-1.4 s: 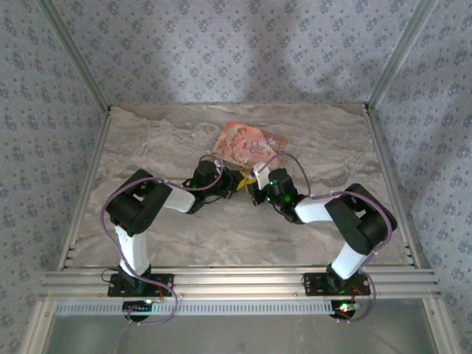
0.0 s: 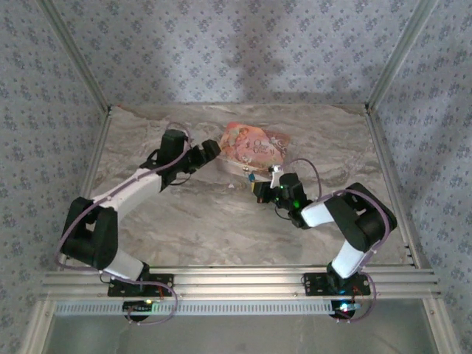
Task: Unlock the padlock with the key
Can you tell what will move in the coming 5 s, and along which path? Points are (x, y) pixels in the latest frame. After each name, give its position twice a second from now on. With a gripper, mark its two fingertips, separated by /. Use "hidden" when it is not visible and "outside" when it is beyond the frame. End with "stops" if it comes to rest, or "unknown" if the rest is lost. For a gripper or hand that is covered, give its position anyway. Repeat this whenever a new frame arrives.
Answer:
robot's left gripper: (205, 160)/(219, 149) (211, 143)/(225, 137) (218, 149)/(229, 143) (220, 149)/(228, 145) (218, 154)/(226, 151) (219, 164)/(227, 161) (220, 172)/(229, 169) stops
robot's right gripper: (254, 184)/(254, 184) (255, 186)/(255, 186) (255, 185)/(255, 185) (254, 184)/(257, 185) (260, 181)/(267, 184) (263, 166)/(272, 167) (264, 170)/(273, 168) (258, 176)/(269, 174) (251, 175)/(259, 173) (249, 175)/(256, 173) (249, 176)/(255, 174)

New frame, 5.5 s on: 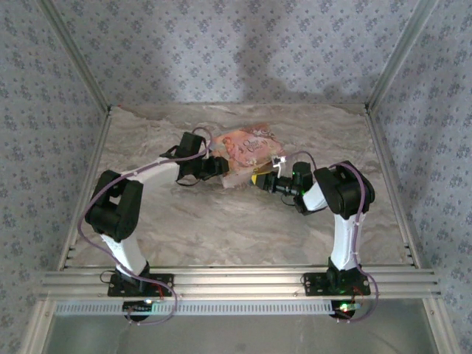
small blue padlock with key: (252, 181) (251, 182) (252, 183) (254, 183) (256, 182) (257, 180) (258, 177) stops
robot's left gripper: (220, 173)/(228, 170) (219, 173)/(228, 170) (219, 174)/(228, 170) (221, 175)/(229, 171) (221, 175)/(230, 171) (221, 175)/(230, 171) (223, 176)/(233, 173) (223, 177)/(233, 173) (223, 177)/(233, 174) (220, 180)/(231, 176) (226, 164)/(238, 162)
robot's right gripper: (252, 176)/(255, 176) (254, 177)/(254, 177) (255, 178)/(256, 178) (258, 178)/(258, 178) (261, 178)/(261, 178) (260, 175)/(261, 175) (262, 172)/(262, 172) (262, 167)/(263, 168) (264, 167)/(264, 167) (264, 166)/(264, 166) (263, 171)/(263, 171)

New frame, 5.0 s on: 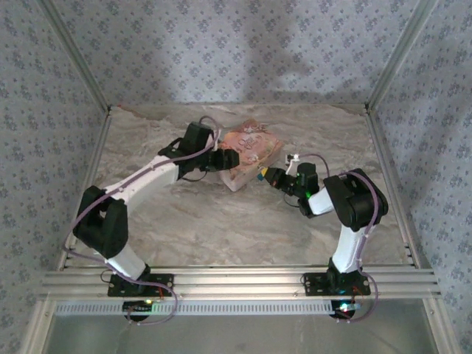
robot's left gripper: (227, 164)/(238, 161) (238, 168)/(249, 165) (237, 169)/(248, 168) (236, 170)/(247, 169) (236, 170)/(247, 169) (234, 171)/(246, 170) (238, 163)/(251, 160) (250, 166)/(262, 165) (251, 165)/(262, 163) (255, 166)/(266, 163) (255, 166)/(266, 163)

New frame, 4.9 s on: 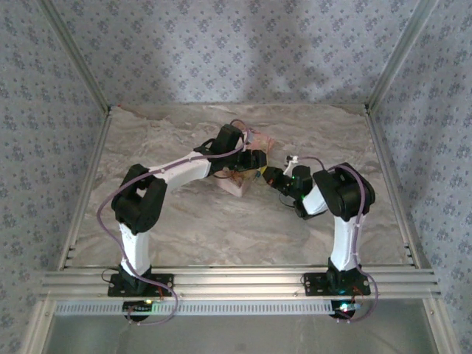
small blue padlock with key: (258, 174) (258, 175) (257, 175) (256, 175) (254, 176) (252, 178) stops
robot's left gripper: (255, 166)/(266, 163) (255, 166)/(265, 163) (254, 167)/(265, 165) (245, 169)/(256, 166) (240, 168)/(251, 165) (239, 168)/(250, 165) (236, 168)/(247, 165) stops
robot's right gripper: (263, 169)/(263, 169) (268, 158)/(268, 158) (271, 165)/(276, 168) (260, 168)/(267, 170) (255, 166)/(262, 167) (249, 172)/(255, 172) (249, 174)/(253, 174) (251, 176)/(252, 176) (252, 175)/(252, 175) stops

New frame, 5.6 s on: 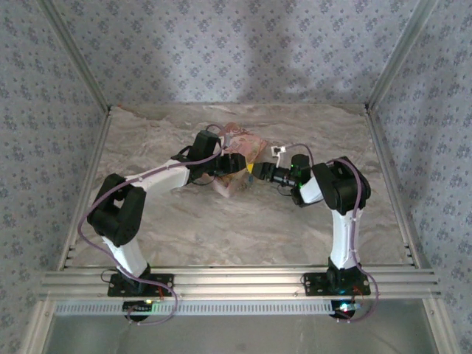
pink illustrated box: (232, 158) (230, 158) (231, 158) (231, 159) (232, 159) (232, 160) (231, 161) (221, 157) (211, 153) stops
small blue padlock with key: (250, 178) (247, 180) (248, 182) (250, 183) (251, 183) (254, 178) (259, 170) (265, 187) (271, 204) (268, 208) (265, 209)
robot's left gripper: (234, 169)/(245, 165) (233, 169)/(244, 165) (232, 170)/(243, 166) (232, 170)/(243, 166) (232, 170)/(243, 166) (237, 174)/(248, 171) (238, 175)/(250, 171) (220, 167)/(231, 162) (203, 157)/(218, 153) (178, 162)/(197, 156) (137, 169)/(161, 159)
robot's right gripper: (248, 166)/(253, 166) (245, 171)/(248, 171) (247, 174)/(249, 174) (249, 174)/(249, 175) (251, 175)/(251, 175) (255, 171)/(255, 171) (263, 162)/(263, 162) (270, 163)/(270, 163) (269, 198)/(270, 198) (266, 194)/(273, 196) (298, 162)/(320, 164)

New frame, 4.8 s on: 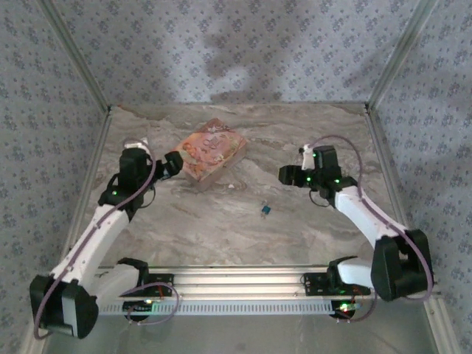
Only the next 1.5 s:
robot's left gripper: (154, 165)/(177, 156) (130, 172)/(157, 165) (138, 172)/(164, 172) (135, 173)/(160, 172)
robot's right gripper: (280, 173)/(295, 174) (311, 169)/(337, 170) stops

